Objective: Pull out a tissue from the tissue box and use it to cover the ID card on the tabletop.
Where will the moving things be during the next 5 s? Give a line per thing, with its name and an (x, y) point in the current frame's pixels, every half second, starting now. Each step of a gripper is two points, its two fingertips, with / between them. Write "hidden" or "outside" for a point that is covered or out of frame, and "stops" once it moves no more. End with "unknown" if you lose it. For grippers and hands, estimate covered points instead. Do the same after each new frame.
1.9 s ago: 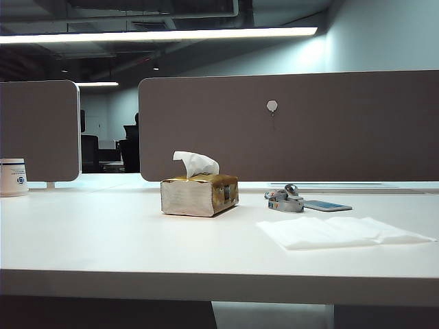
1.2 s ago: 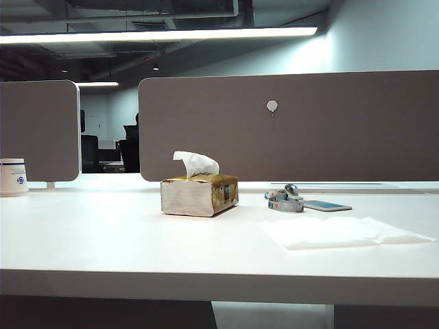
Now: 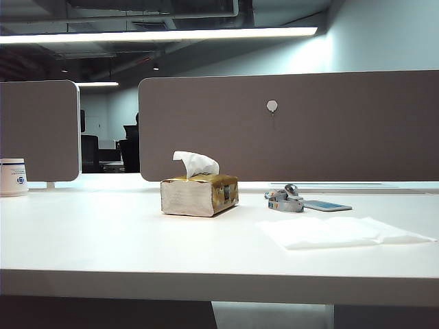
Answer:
robot's right gripper: outside outside outside outside outside outside (319, 11)/(319, 11) (246, 63)/(246, 63) (228, 76)/(228, 76) (213, 131)/(213, 131) (191, 142)/(200, 141)

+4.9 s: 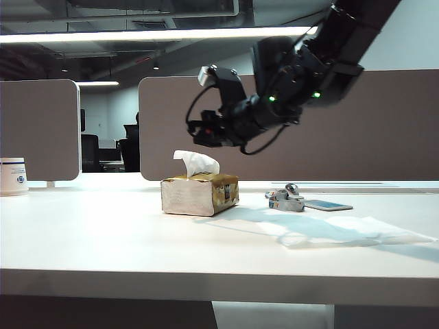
white tissue: (198, 166) (199, 166) (200, 167) (203, 166) (202, 155) (197, 121) (222, 118) (268, 136) (285, 146) (287, 163) (318, 191)
robot's right gripper: (194, 142)/(201, 142) (181, 157)/(206, 155) (175, 164)/(206, 162) (192, 167)/(192, 167) (190, 148)/(190, 148) (194, 93)/(194, 93) (223, 78)/(223, 78) (273, 99)/(273, 99) (283, 101)/(283, 101) (296, 158)/(296, 158) (351, 175)/(351, 175)

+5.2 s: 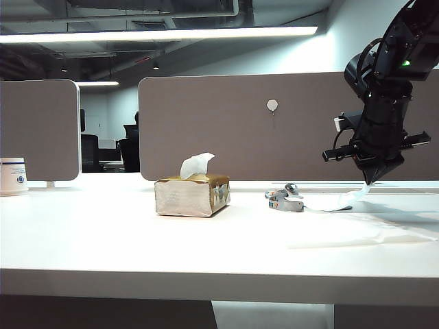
robot's right gripper: (367, 182)/(367, 182) (343, 186)/(362, 184) (341, 187)/(383, 179) (341, 176)/(382, 169) (372, 23)/(381, 22) outside outside outside outside outside outside

